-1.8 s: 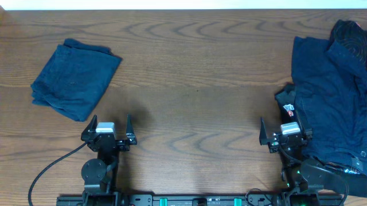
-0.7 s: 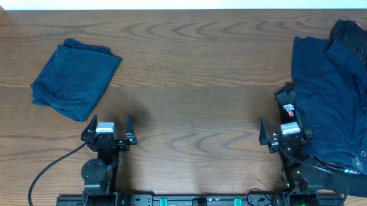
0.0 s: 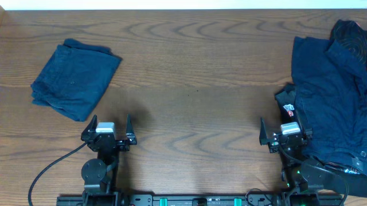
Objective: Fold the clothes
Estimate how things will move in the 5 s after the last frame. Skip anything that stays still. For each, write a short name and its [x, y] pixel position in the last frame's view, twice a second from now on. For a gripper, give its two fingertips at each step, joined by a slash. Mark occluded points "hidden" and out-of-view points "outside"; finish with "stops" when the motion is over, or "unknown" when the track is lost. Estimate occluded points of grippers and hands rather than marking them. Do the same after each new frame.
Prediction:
navy blue shorts: [334, 101] [334, 101] [334, 101] [334, 101] [334, 101] [334, 101] [334, 101] [331, 97] [319, 90] [306, 85] [303, 81]
black patterned jersey with pink trim: [335, 103] [335, 103] [335, 103] [335, 103] [335, 103] [335, 103] [335, 103] [334, 103] [328, 102] [322, 100] [322, 100]
robot's left gripper: [96, 116]/[128, 116] [98, 118]/[128, 118] [92, 103]/[124, 104] [99, 104]/[129, 105] stops
robot's right gripper: [262, 118]/[295, 111] [271, 116]/[304, 114] [282, 96]/[317, 97] [288, 89]/[318, 93] [296, 96]/[313, 100] [295, 100]/[312, 104] [302, 101]/[317, 105] [309, 100]/[309, 100] [265, 64]/[265, 64] [249, 66]/[252, 65] [244, 74]/[254, 72]

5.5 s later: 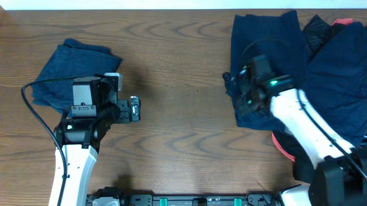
navy blue shorts: [301, 77] [301, 77] [278, 81] [242, 87] [238, 88] [225, 86] [197, 76] [175, 69] stops
robot's left gripper: [111, 101]/[139, 103] [111, 101]/[140, 103] [111, 101]/[140, 103] [111, 101]/[140, 103] [130, 105]/[155, 102] [149, 99]/[165, 97] [156, 86]/[157, 86] [98, 52]/[125, 45] [128, 106]/[151, 101] [135, 113]/[148, 110] [134, 113]/[149, 110]
robot's right gripper: [236, 110]/[248, 106] [246, 120]/[246, 120] [216, 77]/[216, 77] [176, 83]/[191, 72] [242, 67]/[265, 65] [260, 71]/[284, 73] [261, 72]/[284, 73] [260, 73]/[285, 75] [269, 74]/[281, 75] [262, 91]/[262, 91] [260, 98]/[260, 98]

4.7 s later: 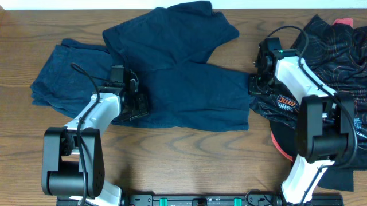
black patterned jersey with pink trim: [322, 100] [328, 101] [335, 103] [336, 104] stops
robot's left gripper: [135, 113]/[148, 110] [134, 113]/[149, 110] [134, 113]/[149, 110] [134, 115]/[149, 112] [130, 125]/[149, 120] [111, 134]/[137, 122] [111, 138]/[125, 125] [114, 129]/[117, 125] [116, 136]/[125, 128] [116, 129]/[122, 124] [119, 129]/[119, 129]
robot's right gripper: [256, 94]/[256, 94] [283, 106]/[283, 106] [336, 127]/[336, 127] [287, 90]/[295, 91] [249, 107]/[258, 107] [239, 105]/[249, 102] [243, 106]/[254, 105] [242, 113]/[255, 114] [235, 123]/[252, 134] [227, 131]/[240, 142] [230, 137]/[240, 149]

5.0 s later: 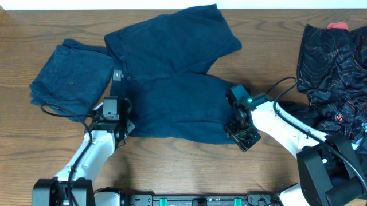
navy blue shorts: [175, 78] [176, 80] [179, 84] [186, 93] [196, 84] [199, 76] [195, 76] [194, 75] [194, 74] [197, 84] [201, 97]
robot's left gripper: [119, 129]/[119, 129] [119, 130]/[119, 130] [131, 136]/[131, 136] [138, 144]/[139, 144] [131, 125]/[131, 125] [126, 82]/[127, 82] [125, 65]/[126, 64] [109, 66]/[117, 60] [136, 76]/[144, 74] [140, 89]/[148, 87] [143, 109]/[145, 108]
robot's right gripper: [230, 137]/[240, 149] [235, 142]/[236, 143] [258, 121]/[258, 121] [282, 129]/[282, 129] [288, 77]/[288, 77] [264, 33]/[264, 33] [249, 30]/[249, 30] [245, 34]/[264, 36] [251, 60]/[264, 61] [253, 72]/[254, 72] [262, 102]/[262, 102]

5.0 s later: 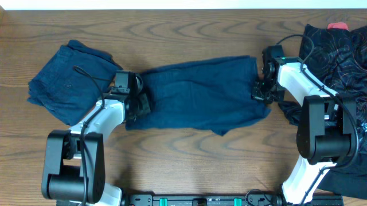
navy blue shorts: [201, 97] [202, 101] [202, 101] [205, 102] [208, 103] [198, 104] [187, 106] [187, 105] [189, 104] [200, 104] [208, 105]
robot's left gripper: [143, 109]/[145, 108] [129, 87]/[145, 85] [123, 105]/[147, 101] [130, 109]/[150, 104] [145, 111]/[146, 111] [141, 97]/[142, 97] [141, 76]/[142, 75] [140, 79]/[141, 78] [144, 78]/[144, 78] [186, 76]/[187, 76] [209, 87]/[214, 87]
robot's right gripper: [262, 102]/[262, 102] [257, 69]/[275, 74] [250, 84]/[256, 84] [229, 93]/[235, 93] [218, 101]/[218, 101] [197, 119]/[197, 119] [170, 124]/[170, 124] [210, 108]/[210, 108] [234, 114]/[234, 114] stops

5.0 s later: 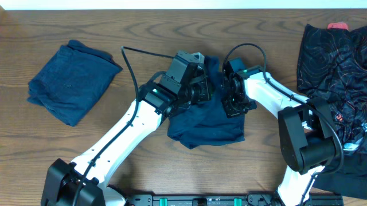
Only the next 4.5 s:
robot's left gripper: [209, 87]/[214, 87] [205, 80]/[219, 79] [172, 89]/[187, 87] [170, 91]/[185, 89] [170, 92]/[184, 90] [169, 93]/[183, 92] [167, 122]/[172, 122] [176, 137]/[180, 140] [184, 145]/[186, 149] [188, 151]/[189, 153]
robot's right gripper: [234, 115]/[234, 115] [244, 116]/[244, 116] [244, 98]/[250, 98] [234, 111]/[245, 112] [230, 116]/[230, 116] [217, 104]/[217, 104] [214, 99]/[214, 99] stops

